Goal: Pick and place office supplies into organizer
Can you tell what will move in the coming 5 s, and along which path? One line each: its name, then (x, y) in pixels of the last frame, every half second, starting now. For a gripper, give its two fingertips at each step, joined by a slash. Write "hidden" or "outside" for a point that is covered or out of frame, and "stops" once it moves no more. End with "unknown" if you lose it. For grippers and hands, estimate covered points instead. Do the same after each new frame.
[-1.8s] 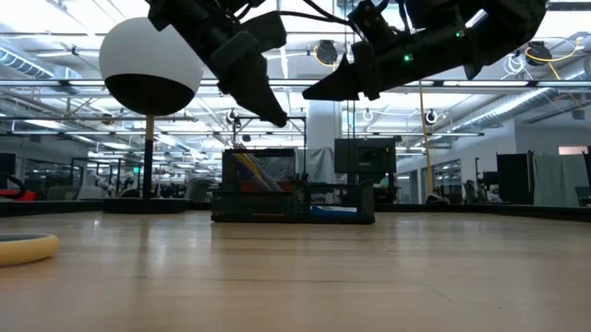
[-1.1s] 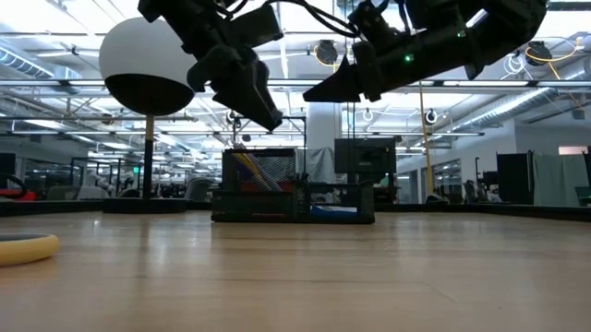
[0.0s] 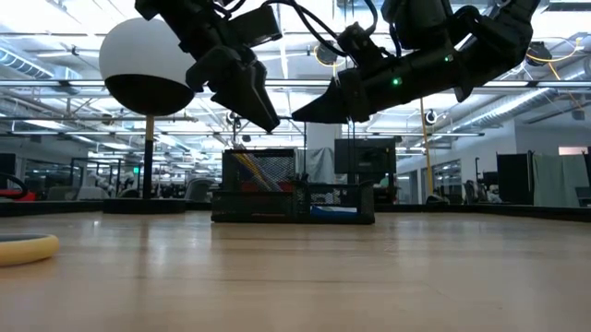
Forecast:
yellow-handled scissors: (7, 250) (7, 250) (7, 250) (7, 250) (7, 250) (7, 250) (7, 250) (7, 250) (8, 249) (11, 243) (28, 196)
robot's left gripper: (277, 124)/(272, 127) (256, 108)/(251, 112) (220, 126)/(215, 128) (212, 120)/(201, 116) (184, 111)/(163, 98) (126, 121)/(83, 95) (43, 223)/outside (70, 226)/(2, 222) (80, 268)/(27, 284) (70, 271)/(67, 272) (81, 239)/(77, 239)
robot's right gripper: (301, 114)/(303, 114) (318, 104)/(321, 104) (324, 100)/(326, 99) stops

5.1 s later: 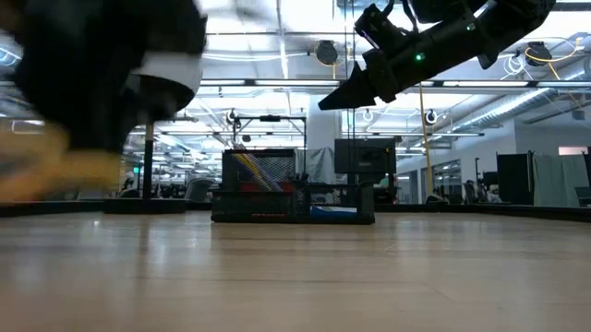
yellow-handled scissors: (35, 173) (137, 37) (248, 11) (259, 35) (252, 51) (263, 65) (274, 78) (282, 89) (282, 89) (283, 97) (288, 106)
robot's left gripper: (103, 197)/(100, 197) (202, 11)/(201, 9) outside (264, 3)/(264, 2) (255, 19)/(255, 18) (264, 37)/(264, 36) (289, 55)/(288, 53) (289, 57)/(287, 49) (289, 58)/(287, 48) (290, 68)/(288, 57) (290, 87)/(289, 77)

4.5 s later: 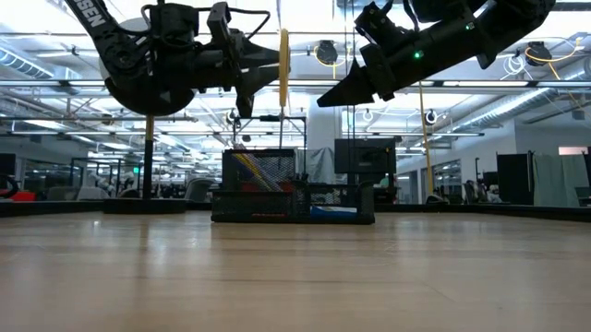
yellow-handled scissors: (283, 97) (288, 106) (294, 115) (300, 125) (298, 125) (294, 124) (291, 113) (291, 131) (291, 132) (287, 134) (271, 142)
robot's left gripper: (290, 68)/(288, 57) (290, 87)/(289, 77) (290, 88)/(289, 78) (290, 87)/(290, 77) (290, 81)/(289, 70) (288, 65)/(286, 53) (286, 54)/(282, 41) stops
robot's right gripper: (324, 101)/(326, 101) (324, 101)/(326, 102) (319, 87)/(319, 90) (318, 87)/(318, 90) (315, 89)/(317, 91) (302, 123)/(304, 124) (300, 99)/(303, 100) (293, 126)/(295, 127) (294, 122)/(297, 123) (277, 107)/(279, 110) (271, 112)/(273, 115)

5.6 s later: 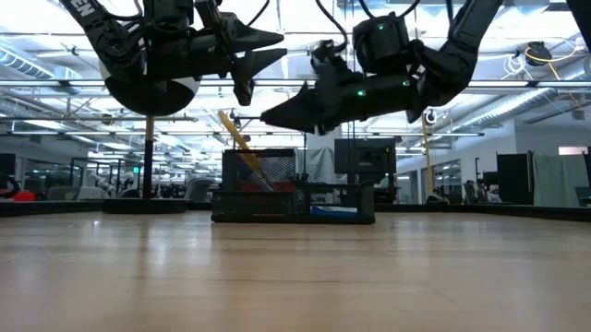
robot's left gripper: (286, 51)/(283, 39) (286, 49)/(282, 37) (264, 42)/(259, 29) (243, 26)/(238, 15) (244, 13)/(239, 1) (246, 15)/(242, 3) outside outside outside outside outside
robot's right gripper: (272, 114)/(273, 117) (274, 121)/(276, 123) (271, 116)/(273, 118) (276, 97)/(278, 100) (287, 50)/(289, 54) (299, 22)/(300, 29) (304, 12)/(303, 21) outside outside outside outside

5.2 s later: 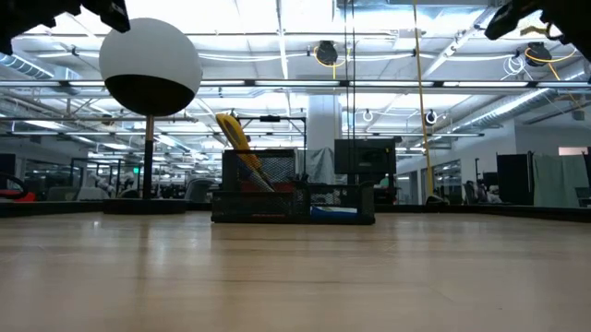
robot's left gripper: outside outside outside (131, 13)/(117, 4) (142, 103)/(131, 99) (135, 126)/(124, 123) stops
robot's right gripper: outside outside outside outside (478, 84)/(468, 89) (478, 116)/(468, 119) stops

